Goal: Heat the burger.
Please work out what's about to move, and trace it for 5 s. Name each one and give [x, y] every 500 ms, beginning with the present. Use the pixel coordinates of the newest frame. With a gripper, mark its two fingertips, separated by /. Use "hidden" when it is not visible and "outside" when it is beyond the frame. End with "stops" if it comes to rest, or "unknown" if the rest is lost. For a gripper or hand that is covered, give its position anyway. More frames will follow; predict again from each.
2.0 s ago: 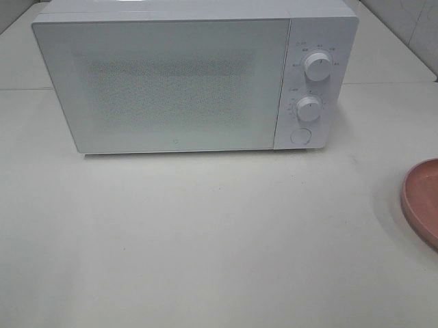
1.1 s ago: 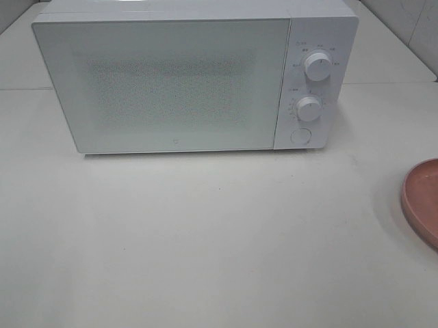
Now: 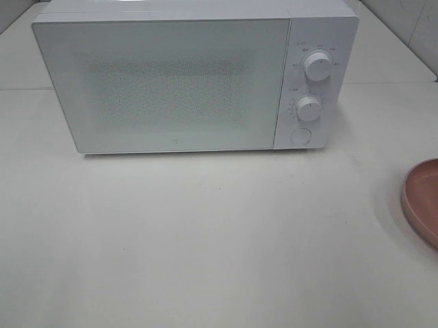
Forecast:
black robot gripper: outside [420, 64]/[424, 49] [389, 68]/[392, 54] [385, 87]/[390, 74] [351, 105]/[355, 93] [341, 117]/[345, 108] [330, 130]/[335, 123] [326, 147]/[328, 141] [320, 169]/[319, 163] [311, 167]/[311, 161] [308, 149]/[308, 144]

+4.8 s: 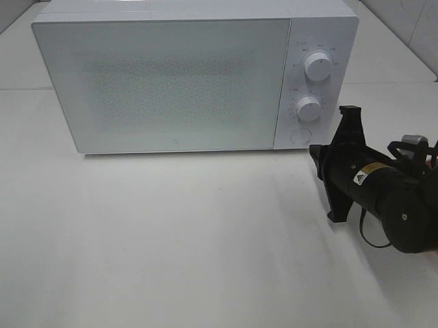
white microwave door: [168, 87] [168, 87] [168, 87] [168, 87] [168, 87] [144, 120] [123, 144] [114, 149] stops
black robot gripper: [311, 152]/[311, 146] [304, 146]/[304, 141] [296, 141]/[296, 135] [298, 137]/[298, 132] [296, 138]/[296, 133] [294, 138]/[294, 133] [296, 138]/[296, 132] [305, 143]/[305, 137] [313, 147]/[315, 142] [313, 150]/[319, 145] [337, 174]/[362, 168]

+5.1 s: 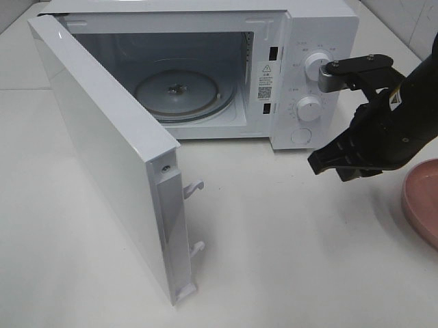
black robot gripper: [344, 180]/[373, 173] [376, 197]/[424, 176] [406, 192]/[437, 172] [396, 212]/[437, 191] [399, 222]/[437, 201] [401, 232]/[437, 211] [411, 235]/[437, 218] [422, 235]/[435, 225] [425, 235]/[433, 227] [425, 225]/[432, 219] [433, 213]/[437, 206]

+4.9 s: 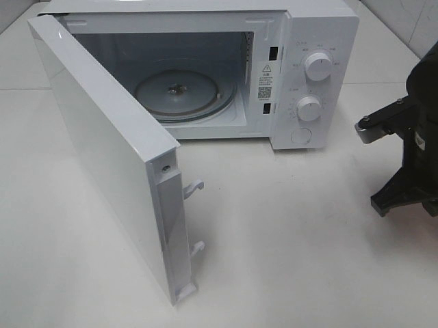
pink plate: hidden hidden [437, 161] [437, 184] hidden [437, 208] [410, 189] [383, 169] [345, 153] [294, 143] [280, 154]
burger with lettuce: hidden hidden hidden hidden hidden hidden hidden hidden [329, 112] [273, 102] [257, 115]
black robot gripper: [433, 215]/[437, 208] [436, 206]/[437, 200] [437, 195]/[437, 188] [437, 215]/[437, 207] outside [437, 239]/[437, 230] [421, 218]/[421, 208] [404, 196]/[404, 185] [377, 181]/[377, 170] [335, 175]/[335, 164] [332, 184]/[333, 174]

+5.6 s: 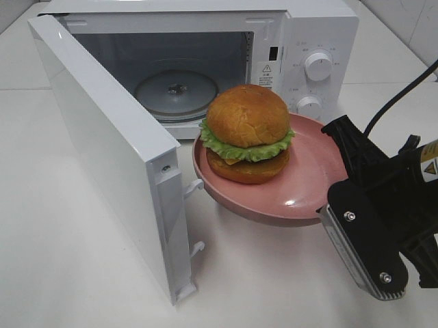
pink plate: [272, 169] [265, 161] [237, 145] [218, 131] [204, 119] [191, 107] [189, 103] [189, 97] [190, 92] stops
burger with lettuce: [247, 134] [243, 127] [215, 114] [195, 103] [181, 94] [167, 85] [170, 81] [174, 74] [176, 67] stops
black robot gripper: [334, 199]/[338, 189] [324, 189]/[328, 180] [289, 169]/[293, 160] [261, 152]/[264, 143] [238, 136]/[241, 128] [216, 121]/[218, 113] [209, 116]/[211, 108] [203, 109]/[204, 102] [199, 103]/[199, 96] [197, 104]/[198, 97] [197, 105]/[197, 93]

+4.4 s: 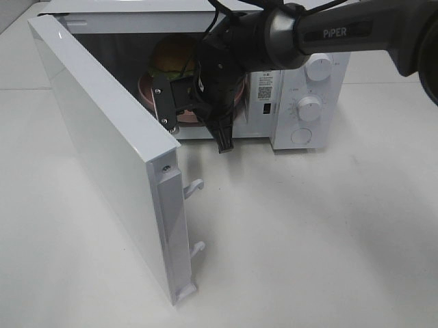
black robot gripper: [197, 104]/[198, 97] [196, 104]/[197, 95] [199, 110]/[199, 86] [203, 117]/[202, 76] [217, 129]/[216, 64] [242, 136]/[242, 62] [276, 145]/[291, 78] [340, 139]/[372, 130] outside outside outside

